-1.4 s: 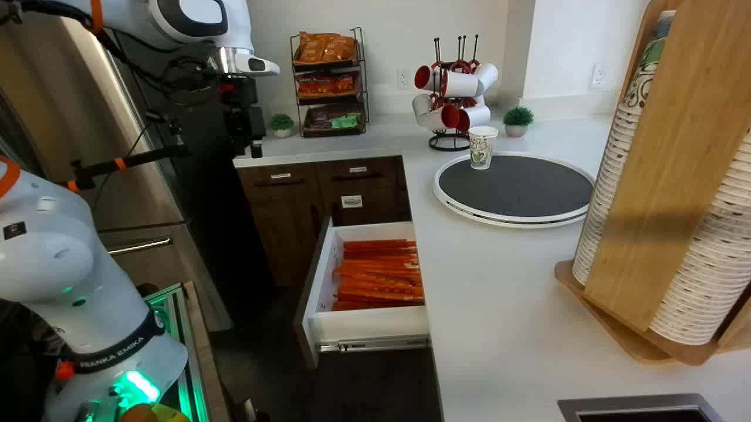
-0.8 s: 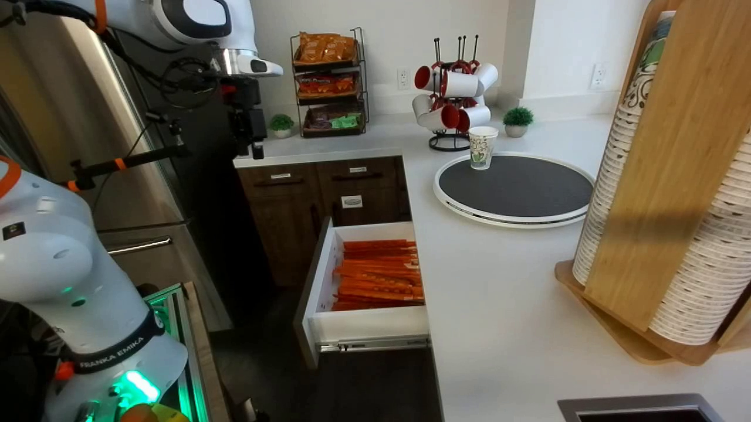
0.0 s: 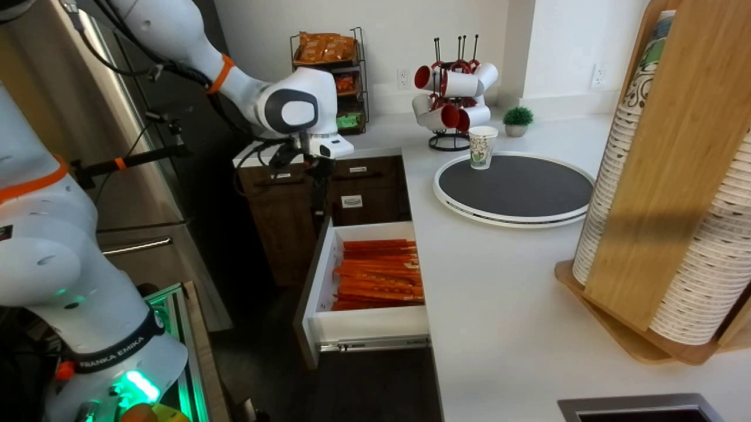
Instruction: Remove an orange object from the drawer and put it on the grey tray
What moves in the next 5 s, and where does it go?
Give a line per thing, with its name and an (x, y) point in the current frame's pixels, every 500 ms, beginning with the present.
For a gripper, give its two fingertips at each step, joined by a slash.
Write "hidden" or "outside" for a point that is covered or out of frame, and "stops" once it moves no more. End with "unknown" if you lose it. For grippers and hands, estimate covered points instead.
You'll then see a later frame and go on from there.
orange chopstick packet: (380, 277) (380, 277) (380, 277) (380, 277) (380, 277) (380, 276) (381, 275) (381, 267) (385, 253) (393, 228) (400, 203)
gripper: (322, 222)/(325, 207) (338, 257)/(349, 239) (340, 263)/(353, 244) (363, 284)/(377, 264) (376, 285)/(384, 271) (380, 281)/(385, 271) (382, 279)/(384, 274) (384, 272)/(385, 270) (374, 261)/(375, 259) (357, 240)/(359, 239) (393, 213)/(395, 211)

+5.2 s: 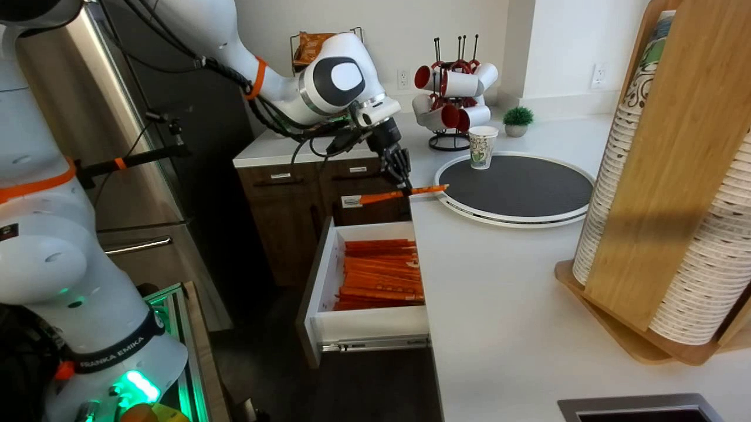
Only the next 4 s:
orange chopstick packet: (404, 193) (414, 188) (463, 170) (490, 169) (495, 182) (493, 198) stops
gripper: (410, 196)/(411, 194) (420, 189)/(420, 188) (476, 167)/(477, 166) (501, 166)/(501, 164) (498, 184)/(499, 182) (500, 187)/(504, 173) (478, 166)/(478, 147) (423, 159)/(418, 144) (359, 182)/(357, 170)

